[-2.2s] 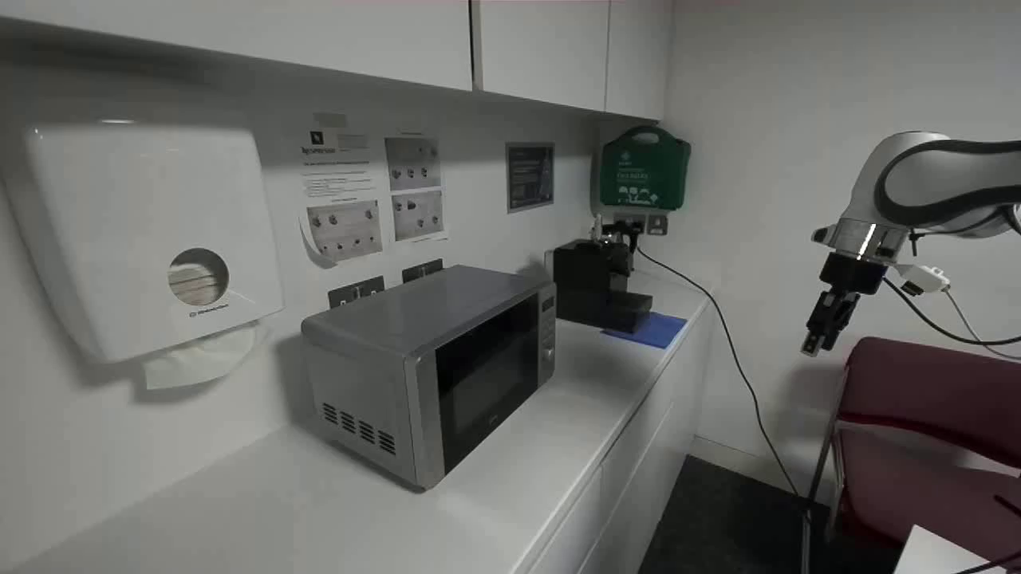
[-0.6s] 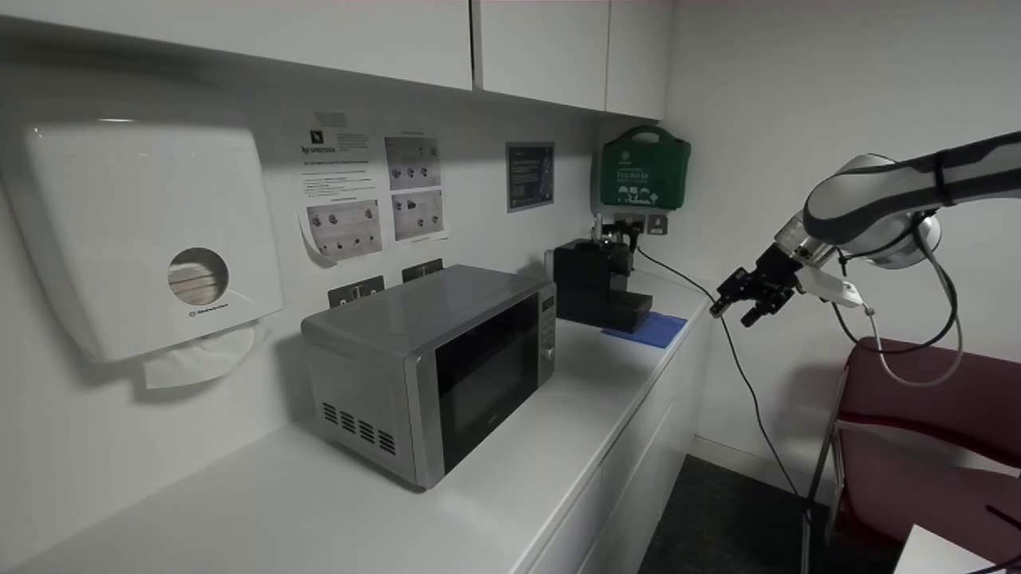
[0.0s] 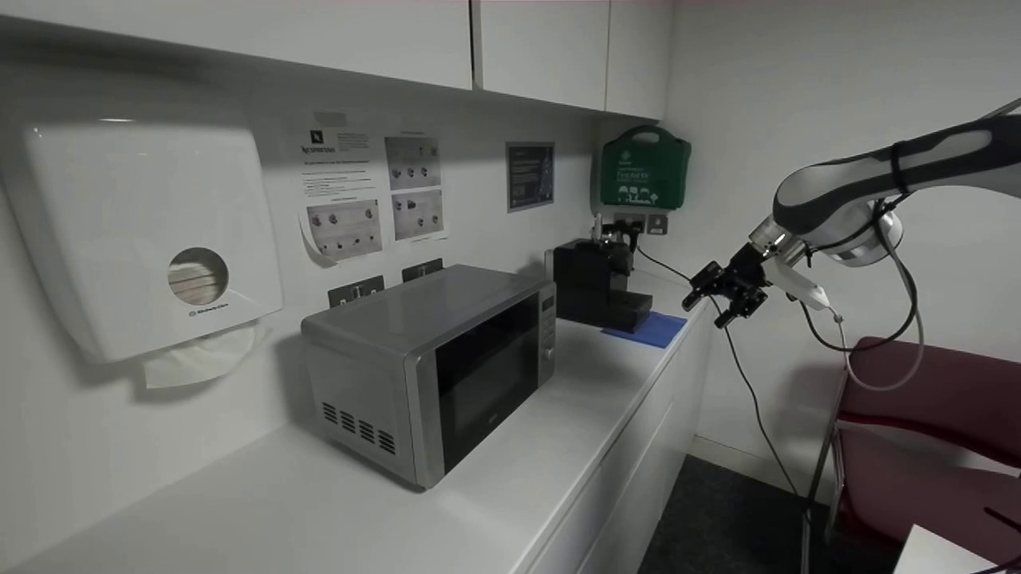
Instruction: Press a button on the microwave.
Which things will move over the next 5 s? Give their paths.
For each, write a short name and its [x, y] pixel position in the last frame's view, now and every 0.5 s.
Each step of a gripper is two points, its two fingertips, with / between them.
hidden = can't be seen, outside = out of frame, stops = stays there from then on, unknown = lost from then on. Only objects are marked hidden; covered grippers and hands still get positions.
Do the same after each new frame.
gripper: [716, 325]/[686, 310] [708, 328]/[678, 315] [661, 343]/[636, 325] [639, 328]/[617, 301] [625, 328]/[609, 293] [622, 334]/[606, 299] [600, 327]/[586, 293] [580, 306]/[565, 275] [590, 296]/[574, 269] [586, 297]/[568, 270] [541, 331]/[532, 310]

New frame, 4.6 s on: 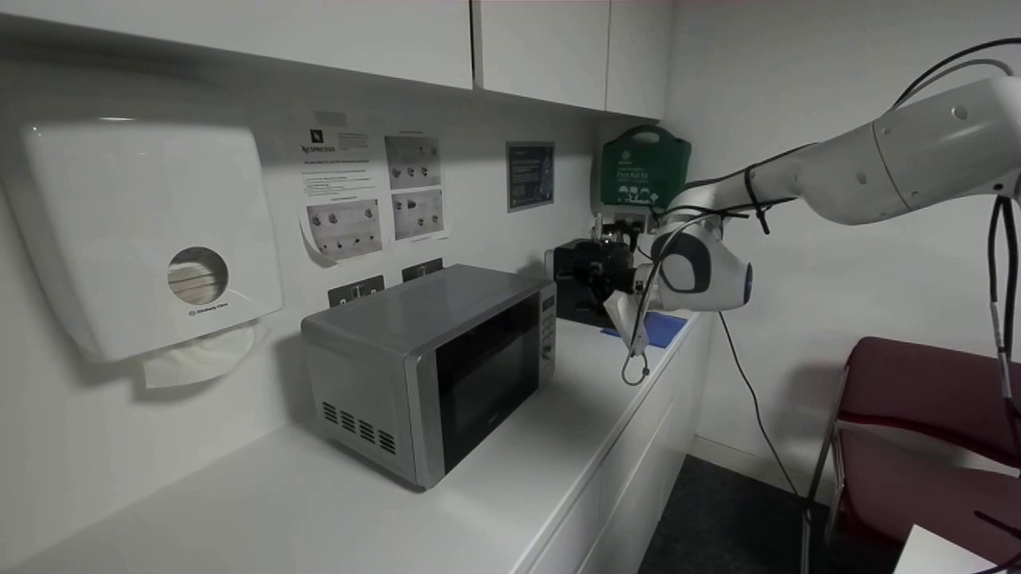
gripper: [577, 307]/[560, 279] [539, 329]/[532, 311] [547, 310]/[547, 310] [562, 303]/[562, 303] [562, 323]/[562, 323] [559, 333]/[559, 333] [555, 328]/[555, 328] [551, 328]/[551, 328] stops

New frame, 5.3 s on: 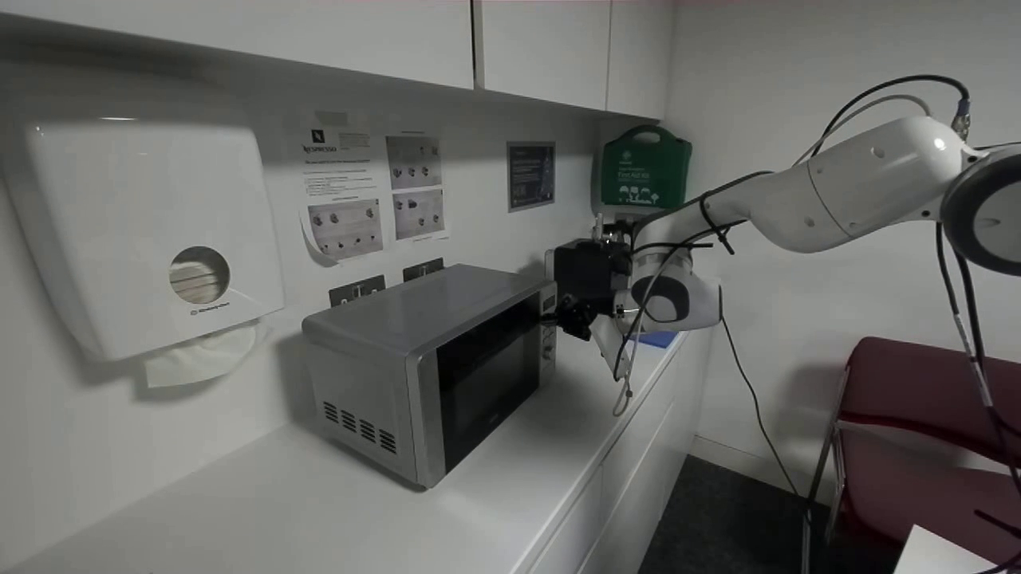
gripper: [543, 323]/[543, 323] [546, 323]/[546, 323] [561, 322]/[561, 322] [581, 314]/[581, 314] [583, 315]/[583, 315] [583, 322]/[583, 322] [585, 342]/[585, 342] [578, 350]/[578, 350] [572, 349]/[572, 349] [565, 337]/[565, 337] [560, 338]/[560, 338]

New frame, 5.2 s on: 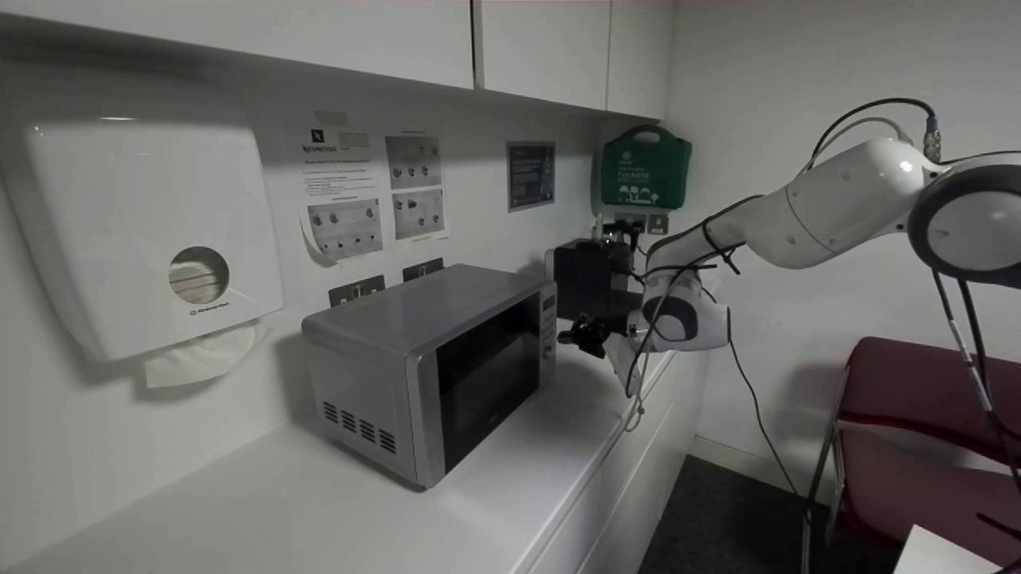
gripper: [559, 341]/[559, 341] [552, 347]/[552, 347] [549, 347]/[549, 347] [549, 341]/[549, 341] [549, 341]/[549, 341] [548, 343]/[548, 343] [546, 350]/[546, 350] [546, 337]/[546, 337] [567, 356]/[567, 356] [606, 433]/[606, 433] [653, 454]/[653, 454]

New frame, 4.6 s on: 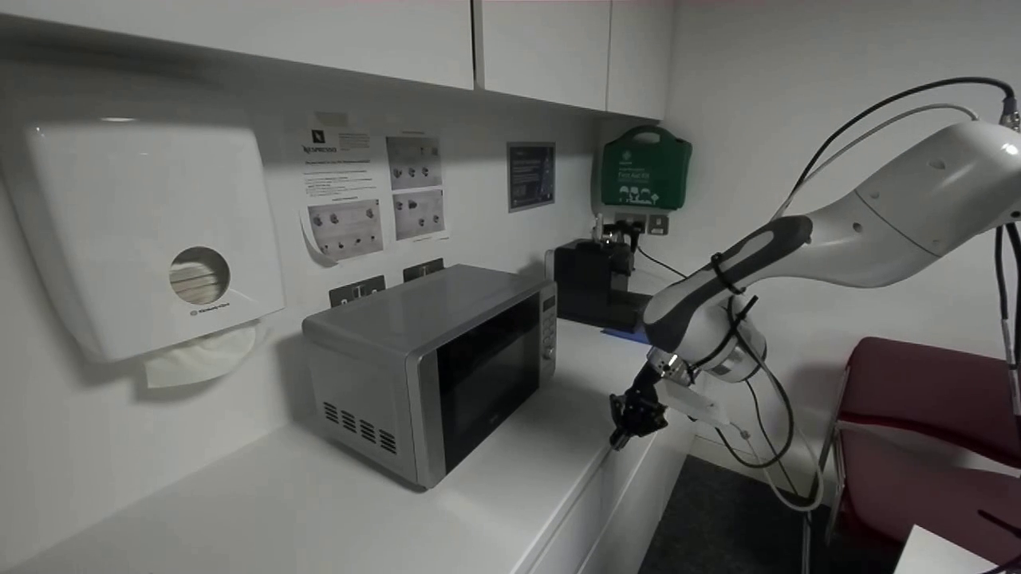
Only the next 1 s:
gripper: [614, 446]/[614, 446] [658, 440]/[658, 440] [673, 382]/[664, 383]

